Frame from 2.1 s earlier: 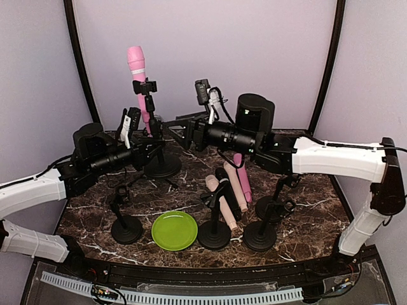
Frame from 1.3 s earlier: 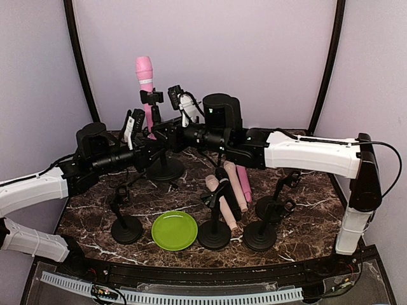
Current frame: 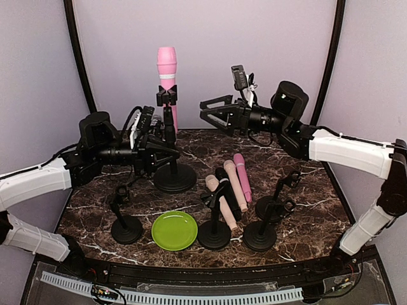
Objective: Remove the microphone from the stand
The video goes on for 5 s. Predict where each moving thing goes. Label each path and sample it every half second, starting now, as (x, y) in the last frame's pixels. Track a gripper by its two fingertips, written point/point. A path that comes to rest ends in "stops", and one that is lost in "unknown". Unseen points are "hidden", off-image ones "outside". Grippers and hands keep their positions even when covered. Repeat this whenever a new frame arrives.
pink microphone with white band: (169, 88) (188, 100) (198, 103) (204, 106) (206, 109) (207, 113) (208, 120) (207, 129) (212, 143) (211, 151) (206, 155)
black round-base stand with clamp: (172, 150) (180, 161) (182, 159) (182, 156) (182, 157) (182, 158) (183, 161) (184, 162) (192, 171) (196, 176) (195, 178)
left gripper: (180, 154)/(176, 149) (187, 166)/(184, 160) (188, 165)/(185, 160) (188, 163)/(185, 158) (188, 164)/(185, 158) (188, 165)/(184, 159) (188, 167)/(185, 161) (190, 166)/(186, 161) (197, 175)/(192, 169) (197, 187)/(189, 174) (187, 179)/(178, 164)
right gripper: (200, 114)/(200, 104) (193, 89)/(200, 75) (201, 87)/(208, 72) (208, 90)/(213, 75) (204, 94)/(205, 82) (200, 97)/(198, 88) (196, 98)/(194, 90) (191, 109)/(195, 102) (195, 128)/(202, 120) (193, 138)/(201, 130) (192, 144)/(203, 134)

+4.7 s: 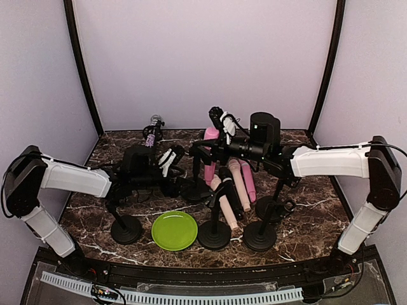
pink microphone with white band: (210, 155) (203, 155) (201, 153) (201, 151) (202, 150) (202, 149) (201, 149) (198, 150) stops
black round-base stand with clamp: (196, 177) (194, 178) (192, 178) (192, 178) (192, 178) (192, 178) (191, 180) (189, 183) stops
left gripper: (192, 185)/(185, 172) (184, 175)/(173, 159) (179, 161)/(166, 146) (178, 151)/(163, 137) (178, 151)/(163, 137) (179, 151)/(163, 137) (183, 153)/(171, 141) (190, 156)/(182, 147) (192, 157)/(186, 150) stops
right gripper: (193, 144)/(202, 138) (192, 145)/(203, 132) (192, 140)/(205, 129) (192, 135)/(204, 129) (193, 132)/(199, 127) (194, 130)/(193, 124) (192, 130)/(193, 123) (189, 130)/(195, 121) (187, 131)/(197, 119) (185, 135)/(197, 122) (185, 137)/(199, 125)

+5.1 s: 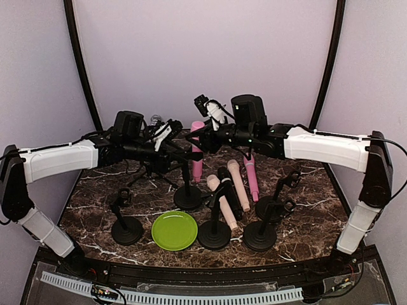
pink microphone with white band: (197, 151) (204, 145) (212, 140) (235, 146) (266, 157) (263, 167) (257, 173) (257, 173) (258, 173) (263, 175) (264, 174)
left gripper: (192, 157)/(186, 151) (192, 157)/(187, 151) (191, 157)/(188, 151) (183, 147)/(175, 138) (171, 133)/(155, 118) (161, 132)/(151, 125) (159, 132)/(151, 127) (159, 132)/(151, 127) (160, 132)/(152, 127) (161, 133)/(154, 127) (162, 133)/(158, 126)
right gripper: (186, 137)/(200, 126) (194, 131)/(205, 122) (201, 125)/(210, 118) (226, 129)/(232, 122) (260, 137)/(264, 130) (255, 146)/(262, 139) (246, 153)/(256, 148) (247, 154)/(257, 150) (250, 154)/(260, 150) (254, 153)/(264, 148) (258, 145)/(264, 139)

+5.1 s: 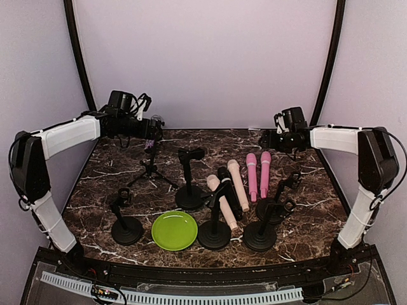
glittery microphone with silver head: (153, 132) (153, 132) (152, 130) (152, 127) (150, 116) (144, 89) (140, 82) (143, 85) (155, 87) (156, 80) (155, 71)
black tripod microphone stand: (151, 163) (151, 163) (148, 162) (145, 162) (141, 156) (135, 143) (135, 139) (136, 142) (141, 146) (145, 139) (148, 131)
left gripper: (162, 133)/(160, 125) (159, 138)/(159, 130) (156, 139)/(156, 132) (153, 140)/(153, 134) (149, 136)/(147, 131) (141, 122)/(136, 121) (140, 118)/(134, 118) (141, 123)/(136, 121) (147, 128)/(142, 126) (146, 127)/(137, 120) (144, 125)/(130, 112)
right gripper: (259, 142)/(263, 135) (265, 137)/(270, 131) (265, 134)/(270, 129) (265, 130)/(271, 127) (247, 124)/(253, 121) (199, 111)/(204, 108) (150, 110)/(155, 107) (136, 113)/(140, 110) (138, 114)/(143, 110) (139, 110)/(144, 106) (141, 105)/(146, 102)

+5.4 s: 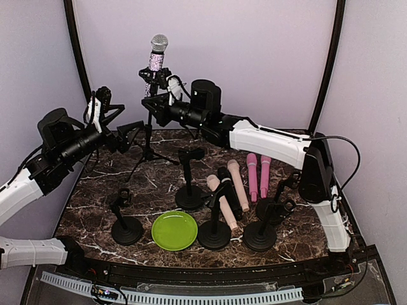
glittery microphone with silver head: (155, 65) (169, 75) (184, 81) (181, 60) (172, 88) (167, 92) (166, 99) (165, 104) stops
black tripod microphone stand: (150, 125) (168, 132) (183, 135) (178, 121) (176, 143) (173, 146) (174, 151) stops
left gripper: (142, 124)/(124, 107) (148, 131)/(131, 118) (154, 139)/(138, 129) (157, 141)/(144, 130) (156, 140)/(144, 130) (156, 140)/(144, 130) (156, 140)/(144, 130) (156, 140)/(145, 130) (161, 153)/(150, 140) (167, 166)/(159, 149) (171, 161)/(163, 148)
right gripper: (142, 102)/(147, 99) (159, 109)/(164, 106) (173, 112)/(178, 109) (171, 97)/(176, 94) (166, 122)/(171, 119) (163, 127)/(168, 123) (162, 130)/(167, 126) (164, 131)/(174, 119) (187, 120)/(199, 108) (215, 118)/(226, 104) (235, 130)/(246, 117)

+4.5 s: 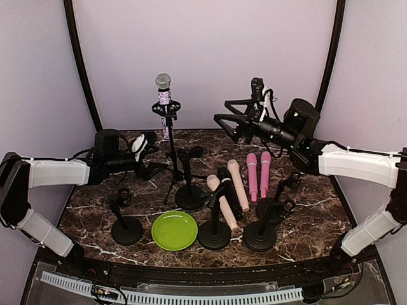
left gripper: (167, 166)/(158, 149) (170, 161)/(163, 148) (174, 157)/(169, 150) (177, 156)/(172, 152) (177, 156)/(173, 152) (178, 157)/(174, 153) (178, 157)/(174, 153) (178, 157)/(174, 154) (178, 160)/(173, 155) (176, 167)/(169, 157) (173, 169)/(166, 158)
right gripper: (214, 117)/(225, 103) (234, 130)/(245, 116) (245, 135)/(256, 123) (243, 135)/(254, 124) (236, 135)/(248, 126) (207, 133)/(217, 126) (170, 130)/(178, 125) (170, 133)/(176, 129) stops

